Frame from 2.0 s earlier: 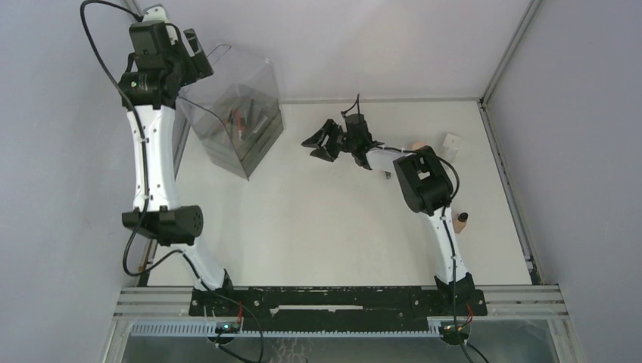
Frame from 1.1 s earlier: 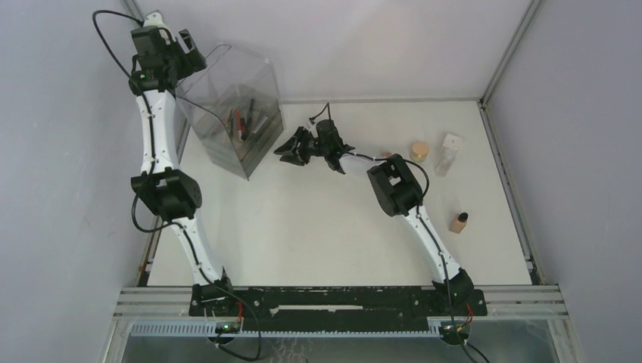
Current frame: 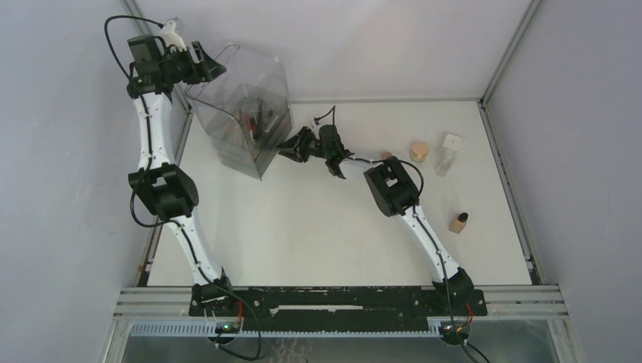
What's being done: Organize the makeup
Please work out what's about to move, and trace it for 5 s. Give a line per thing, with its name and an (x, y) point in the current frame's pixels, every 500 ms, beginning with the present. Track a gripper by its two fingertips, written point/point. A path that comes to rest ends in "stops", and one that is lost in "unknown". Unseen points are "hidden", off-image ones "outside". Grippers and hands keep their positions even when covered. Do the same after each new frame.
clear makeup organizer case: (242, 108) (243, 108) (243, 108) (243, 109) (244, 110) (245, 110) (250, 115) (254, 118) stops
grey organizer drawer: (258, 142) (259, 142) (259, 142) (265, 145) (272, 148) (279, 152) (293, 162) (300, 164) stops
robot's left gripper: (211, 70)/(227, 69) (213, 72)/(228, 70) (213, 72)/(228, 71) (213, 72)/(228, 71) (213, 72)/(229, 71) (218, 72)/(233, 72) (224, 81)/(241, 80) (219, 85)/(245, 84) (199, 70)/(231, 72) (282, 128)/(312, 139) (311, 160)/(331, 166)
robot's right gripper: (278, 146)/(281, 151) (279, 146)/(282, 150) (279, 142)/(280, 145) (276, 139)/(278, 143) (278, 143)/(278, 143) (298, 156)/(298, 156) (311, 171)/(311, 171) (318, 168)/(318, 168) (324, 166)/(328, 171) (364, 150)/(384, 155) (429, 165)/(452, 176)

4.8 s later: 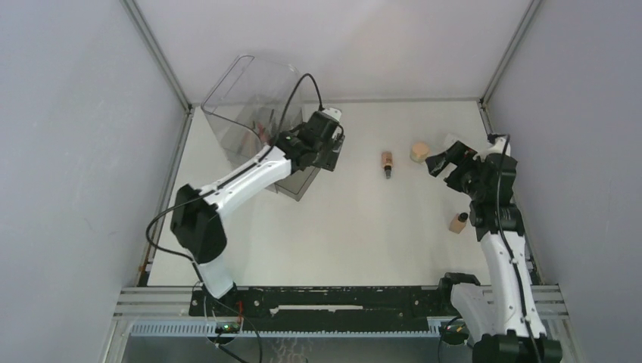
slim foundation tube with black cap: (387, 164) (387, 164) (387, 164) (387, 164) (387, 164) (387, 164) (387, 164) (387, 164) (385, 164) (357, 156) (322, 160)
robot's left gripper: (309, 154)/(330, 161) (309, 165)/(323, 168) (308, 168)/(320, 169) (307, 171)/(314, 172) (310, 171)/(316, 172) (314, 170)/(329, 171) (326, 144)/(351, 147) (280, 158)/(308, 162) (247, 168)/(276, 167) (232, 169)/(263, 164) (217, 178)/(246, 168)
robot's right gripper: (427, 159)/(449, 171) (424, 169)/(446, 181) (423, 170)/(444, 181) (420, 172)/(440, 184) (417, 173)/(437, 185) (412, 176)/(433, 188) (411, 180)/(438, 189) (380, 166)/(404, 168) (381, 163)/(392, 164) (364, 157)/(372, 158) (302, 156)/(310, 159)

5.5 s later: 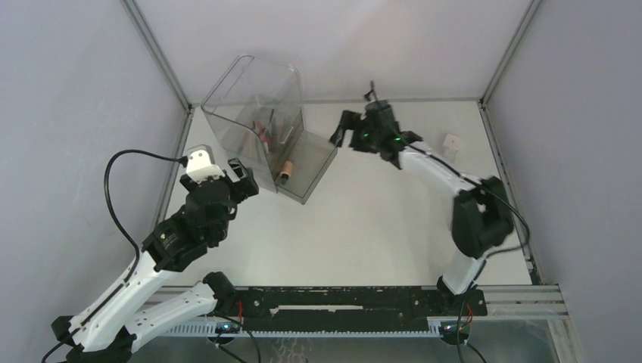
slim foundation tube with black cap: (286, 172) (280, 172) (284, 172) (294, 172) (302, 173) (309, 174) (310, 172) (296, 168) (310, 174) stops
round peach jar: hidden (419, 151) (419, 152) (414, 152) (386, 151) (348, 148) (317, 152) stops
clear plastic bottle: (445, 161) (445, 161) (445, 161) (445, 161) (445, 161) (445, 161) (445, 161) hidden (445, 161) (445, 161) (429, 153)
robot's left gripper: (220, 178)/(250, 168) (235, 174)/(264, 166) (234, 173)/(263, 165) (233, 174)/(262, 166) (228, 174)/(257, 165) (221, 180)/(250, 170) (211, 185)/(239, 174) (220, 181)/(249, 170) (232, 176)/(261, 167) stops
robot's right gripper: (333, 139)/(356, 144) (416, 140)/(441, 149) (409, 147)/(434, 151) (408, 151)/(424, 153) (385, 152)/(400, 154) (317, 144)/(332, 142) (305, 142)/(326, 141) (371, 118)/(399, 121) (433, 143)/(460, 152) (437, 155)/(460, 160) (432, 151)/(443, 154)

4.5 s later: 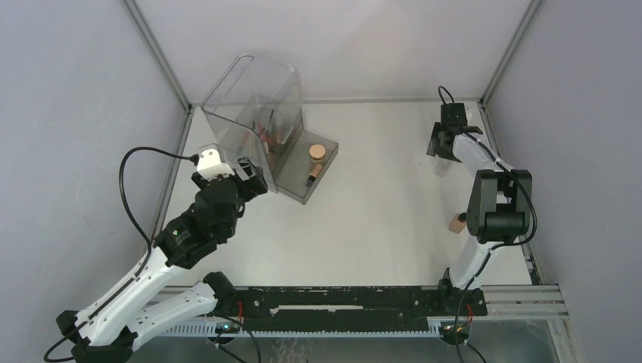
clear plastic bottle: (445, 161) (430, 153) (348, 148) (321, 159) (303, 166) stops
small white box: hidden hidden (452, 143) (452, 143) (452, 143) hidden hidden hidden (450, 143) (449, 143) (382, 126)
robot's left gripper: (230, 175)/(259, 167) (229, 176)/(258, 167) (224, 176)/(253, 167) (218, 178)/(247, 167) (218, 176)/(247, 166) (216, 177)/(244, 166) (219, 177)/(248, 167) (240, 176)/(270, 169) (250, 178)/(280, 174) (250, 177)/(280, 175) (225, 179)/(257, 172)
robot's right gripper: (438, 155)/(459, 160) (430, 150)/(441, 153) (339, 143)/(348, 144) (307, 157)/(316, 157) (304, 161)/(314, 162) (303, 149)/(318, 150) (383, 138)/(404, 143) (446, 167)/(467, 180) (446, 139)/(469, 150) (443, 145)/(458, 150) (390, 129)/(406, 131)

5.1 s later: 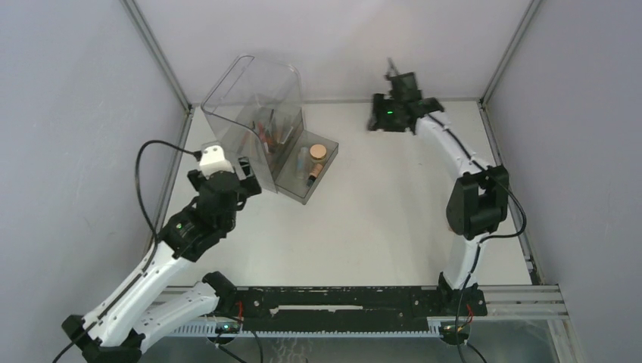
small white box: (374, 124) (305, 168) (299, 176) (294, 179) stops
square foundation bottle with black cap: (458, 223) hidden (458, 223) (458, 223) (458, 223) (458, 223) (458, 223) (458, 223) (437, 215) (372, 190) (315, 174)
robot's left gripper: (219, 179)/(251, 171) (193, 186)/(223, 173) (188, 188)/(218, 174) (187, 188)/(218, 174) (186, 189)/(217, 175) (186, 189)/(217, 175) (207, 179)/(237, 169) (215, 175)/(245, 165) (214, 175)/(244, 165) (214, 176)/(244, 166) (203, 181)/(233, 169)
robot's right gripper: (370, 128)/(386, 129) (304, 172)/(318, 167) (295, 178)/(308, 173) (291, 181)/(304, 175) (287, 173)/(305, 166) (302, 168)/(323, 160) (440, 168)/(465, 183) (449, 199)/(472, 217) (449, 214)/(461, 222) (410, 192)/(418, 195) (311, 172)/(318, 172)

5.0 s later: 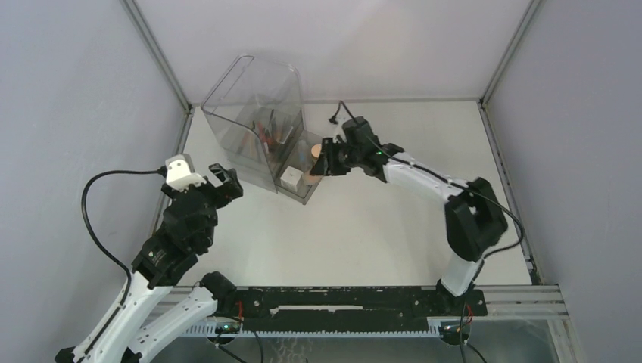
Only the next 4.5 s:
square foundation bottle with black cap: (315, 174) (311, 174) (307, 174) (303, 173) (298, 175) (292, 177) (291, 177) (293, 177) stops
robot's left gripper: (203, 180)/(233, 169) (200, 184)/(230, 173) (199, 185)/(230, 174) (198, 186)/(229, 174) (198, 185)/(229, 173) (198, 185)/(229, 173) (196, 187)/(226, 175) stops
robot's right gripper: (314, 171)/(320, 171) (303, 175)/(309, 176) (302, 172)/(309, 173) (298, 170)/(305, 171) (282, 162)/(297, 165) (301, 169)/(305, 169) (288, 182)/(301, 176) (287, 172)/(295, 169) (297, 165)/(303, 165) (289, 168)/(299, 169)

